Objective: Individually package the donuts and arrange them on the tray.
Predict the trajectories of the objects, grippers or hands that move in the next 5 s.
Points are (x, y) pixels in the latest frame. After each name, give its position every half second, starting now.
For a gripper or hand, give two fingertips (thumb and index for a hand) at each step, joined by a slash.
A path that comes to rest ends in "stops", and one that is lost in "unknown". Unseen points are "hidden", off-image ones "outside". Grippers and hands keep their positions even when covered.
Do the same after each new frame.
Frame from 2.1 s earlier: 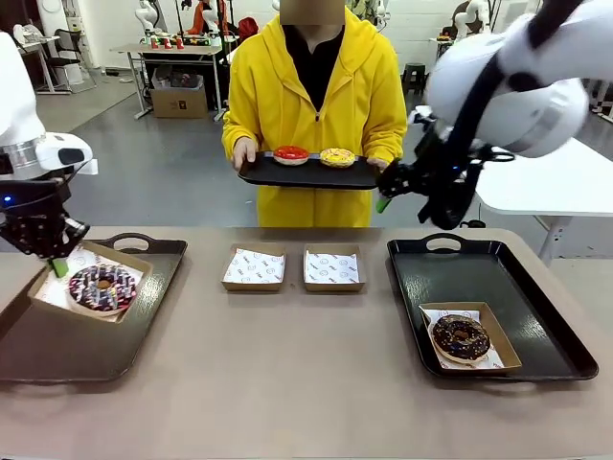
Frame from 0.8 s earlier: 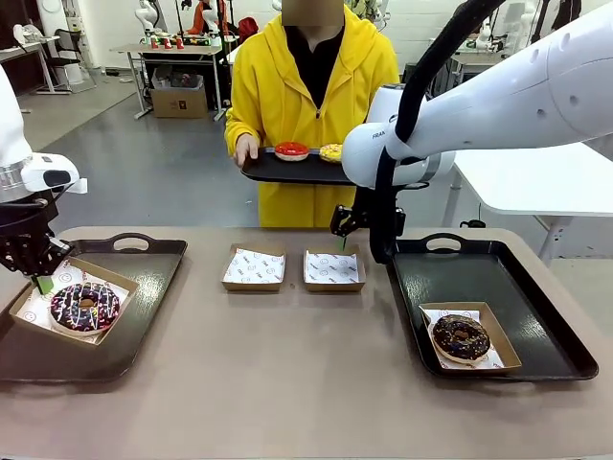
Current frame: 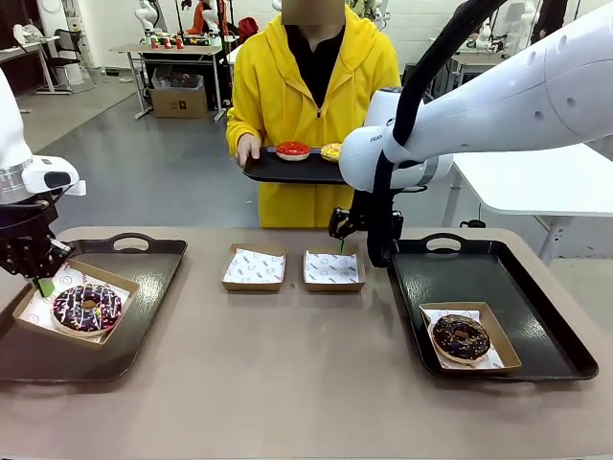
chocolate donut with white drizzle: (87, 310) (99, 313) (105, 324) (108, 327) (110, 330) (109, 332) stops
paper-lined cardboard box: (77, 304) (88, 309) (95, 320) (97, 324) (99, 327) stops
paper-lined cardboard box: (333, 267) (333, 267) (333, 267) (333, 267) (333, 267) (333, 267) (333, 268) (332, 268) (332, 254) (333, 231) (333, 207)
robot's left gripper: (46, 293)/(45, 293) (56, 303)/(55, 303) (63, 314)/(63, 314) (69, 322)/(68, 322) (70, 322)/(69, 322) (86, 316)/(51, 316) (90, 313)/(45, 313) (91, 311)/(42, 312) (99, 297)/(53, 305) (35, 224)/(19, 259) outside
robot's right gripper: (378, 253)/(340, 251) (379, 263)/(341, 259) (379, 268)/(342, 264) (381, 271)/(343, 268) (378, 272)/(340, 268) (370, 273)/(347, 271) (365, 274)/(350, 273) (357, 273)/(356, 273) (357, 271)/(356, 271) (369, 241)/(368, 241) (365, 207)/(364, 207)

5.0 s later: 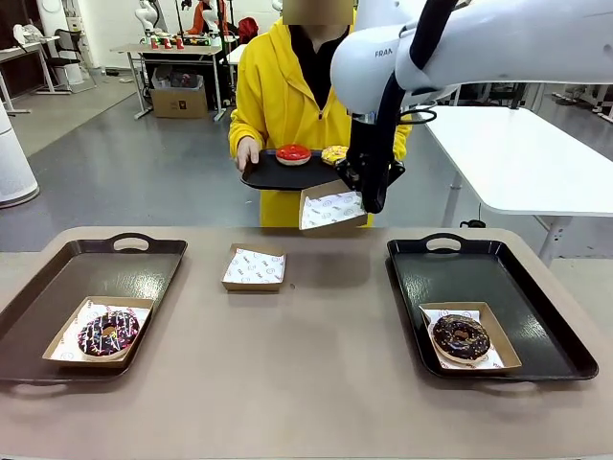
paper-lined cardboard box: (333, 207) (332, 204) (331, 200) (331, 200) (331, 201) (331, 202) (331, 203) (338, 204) (376, 206) (422, 221) (433, 228)
yellow sprinkled donut: (338, 155) (337, 157) (336, 158) (326, 168) (319, 177) (321, 186) (324, 196) (333, 204) (369, 207) (412, 225) (423, 232)
red glazed donut: (293, 154) (292, 156) (291, 157) (290, 158) (288, 159) (281, 160) (275, 162) (268, 164) (263, 165) (270, 163) (286, 158)
small black tray without handles: (313, 172) (312, 173) (311, 174) (310, 175) (308, 177) (301, 177) (295, 178) (289, 179) (285, 180) (292, 178) (309, 173)
hand on the left: (255, 162)/(242, 172) (294, 158)/(294, 164) (333, 154)/(346, 156) (322, 173)/(334, 167) (307, 187)/(318, 177) (278, 182)/(282, 179) (249, 177)/(247, 181) (225, 174)/(217, 182) (220, 175)/(212, 184) (226, 172)/(219, 182) (244, 167)/(238, 177)
hand on the right: outside outside outside outside outside outside outside (345, 163)/(357, 176) (343, 163)/(355, 177) (350, 161)/(361, 175) (365, 157)/(376, 171)
robot's left gripper: outside outside outside outside outside outside outside outside outside (55, 163)/(35, 194) (153, 198)/(117, 212)
robot's right gripper: (365, 207)/(364, 207) (364, 200)/(363, 200) (362, 200)/(361, 200) (362, 199)/(361, 199) (362, 199)/(361, 199) (362, 200)/(361, 200) (362, 200)/(361, 200) (362, 200)/(361, 200) (405, 202)/(404, 202) (455, 224)/(454, 224) (462, 231)/(462, 231)

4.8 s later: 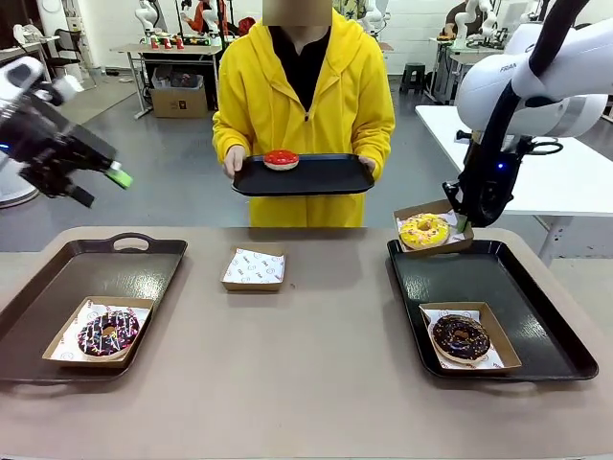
paper-lined cardboard box: (433, 228) (433, 229) (433, 229) (433, 229) (445, 236) (459, 246) (469, 254) (468, 257) (466, 260) (464, 263) (463, 266)
yellow sprinkled donut: (423, 232) (423, 232) (423, 232) (423, 232) (435, 239) (450, 249) (461, 259) (459, 261) (458, 264) (456, 267) (455, 269)
red glazed donut: (281, 160) (295, 155) (296, 152) (291, 154) stops
small black tray without handles: (304, 174) (317, 170) (318, 167) (313, 168) stops
hand on the left: (238, 170)/(232, 179) (253, 163)/(248, 173) (255, 158)/(248, 169) (249, 161)/(242, 172) stops
hand on the right: (359, 158)/(371, 172) (373, 154)/(384, 169) (373, 152)/(385, 167) (368, 153)/(380, 168) stops
robot's left gripper: (121, 183)/(89, 203) (182, 219)/(144, 226) (207, 236)/(168, 237) (206, 234)/(167, 236) (210, 237)/(172, 238) (232, 232)/(192, 231) (243, 235)/(203, 235) (244, 249)/(205, 249) (245, 258)/(206, 259) (246, 260)/(207, 261) (245, 264)/(207, 265)
robot's right gripper: (462, 229)/(461, 229) (462, 230)/(461, 230) (462, 230)/(461, 230) (462, 230)/(461, 230) (464, 235)/(463, 235) (493, 245)/(492, 245) (497, 256)/(497, 256) (495, 256)/(494, 256) (494, 257)/(493, 257) (491, 265)/(490, 265) (490, 265)/(489, 265)

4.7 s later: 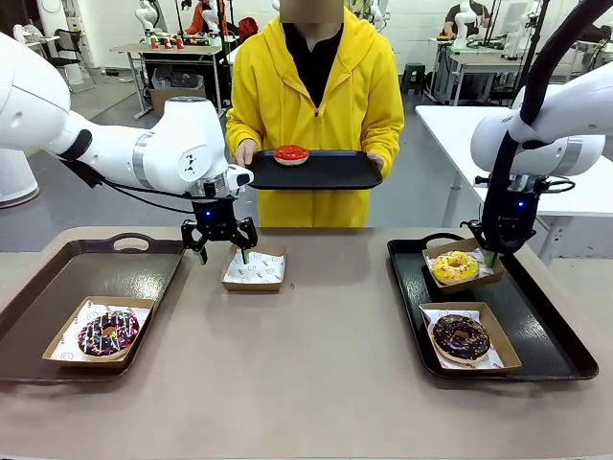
paper-lined cardboard box: (255, 267) (255, 267) (255, 267) (255, 267) (256, 267) (255, 267) (261, 233) (268, 199) (275, 194) stops
red glazed donut: (291, 154) (290, 154) (289, 154) (289, 154) (290, 154) (289, 153) (290, 152) (290, 152) (291, 152) (291, 151) (286, 182)
hand on the left: (248, 162)/(241, 172) (248, 162)/(241, 172) (247, 163)/(240, 172) (247, 163)/(240, 172) (247, 162)/(240, 172) (246, 161)/(240, 172) (248, 156)/(253, 153) (273, 145)/(285, 131) (281, 157)/(308, 153) (279, 158)/(306, 157) (268, 188)/(297, 192)
robot's left gripper: (245, 262)/(207, 262) (246, 266)/(207, 267) (242, 269)/(212, 270) (232, 273)/(224, 273) (232, 273)/(226, 274) (229, 273)/(228, 273) (232, 243)/(232, 243) (237, 201)/(236, 201) (245, 194)/(245, 194) stops
robot's right gripper: (490, 265)/(490, 265) (490, 265)/(489, 265) (505, 263)/(474, 262) (506, 264)/(472, 262) (509, 263)/(468, 260) (509, 262)/(468, 258) (530, 250)/(490, 234) (588, 254)/(568, 222) outside outside outside

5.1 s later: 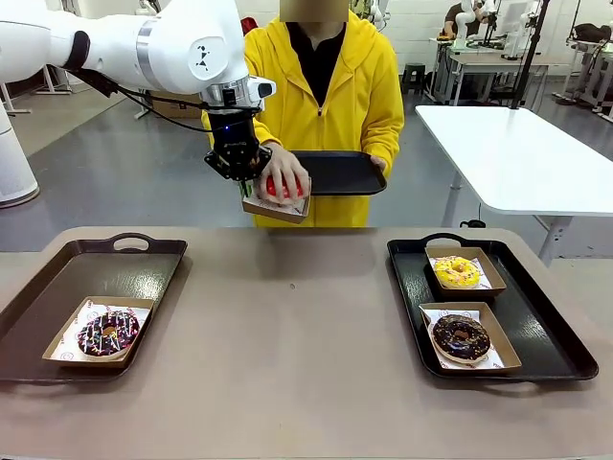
paper-lined cardboard box: (277, 195) (277, 196) (277, 196) (272, 196) (236, 194) (166, 209) (125, 231) (126, 231) (122, 240) (113, 256) (113, 263)
red glazed donut: (284, 189) (284, 196) (284, 197) (279, 196) (244, 196) (176, 213) (134, 237) (136, 237) (132, 243) (124, 257) (123, 264)
small black tray without handles: (317, 172) (315, 173) (303, 175) (292, 178) (291, 180) (296, 177) (312, 173) (374, 158) (417, 145) (467, 151) (501, 165)
hand on the left: (265, 195)/(295, 199) (273, 163)/(292, 156) (241, 167)/(234, 177) (229, 172)/(222, 181) (228, 173)/(220, 183) (231, 170)/(224, 181) (246, 170)/(240, 182) (321, 161)/(327, 172) (403, 150)/(413, 162) (469, 159)/(481, 172) (513, 176)/(524, 189)
hand on the right: (372, 158)/(382, 172) (368, 158)/(379, 172) (359, 161)/(370, 175) (350, 164)/(361, 178) (349, 166)/(361, 180) (351, 161)/(363, 176) (365, 162)/(378, 174) (399, 140)/(411, 146) (406, 124)/(421, 127) (433, 131)/(449, 135) (462, 144)/(477, 143)
robot's left gripper: (247, 194)/(247, 194) (247, 194)/(247, 194) (247, 194)/(247, 194) (247, 194)/(246, 194) (205, 187)/(204, 187) (125, 210)/(125, 210) (91, 232)/(91, 232) (92, 233)/(91, 233) (90, 239)/(89, 239) (81, 256)/(80, 256) (84, 264)/(84, 264)

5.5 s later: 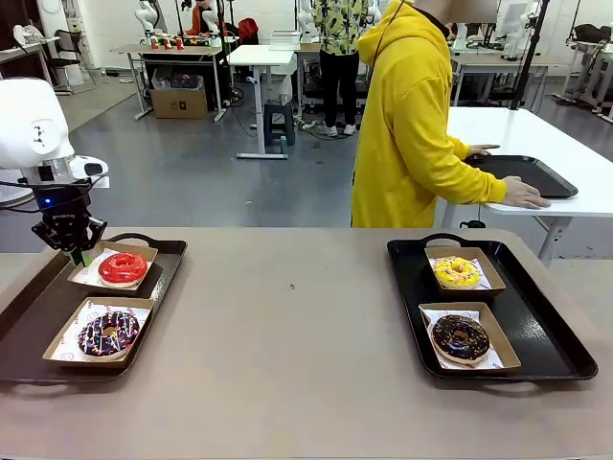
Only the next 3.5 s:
robot's left gripper: (99, 261)/(64, 262) (96, 260)/(68, 260) (103, 248)/(64, 253) (24, 232)/outside outside outside outside outside

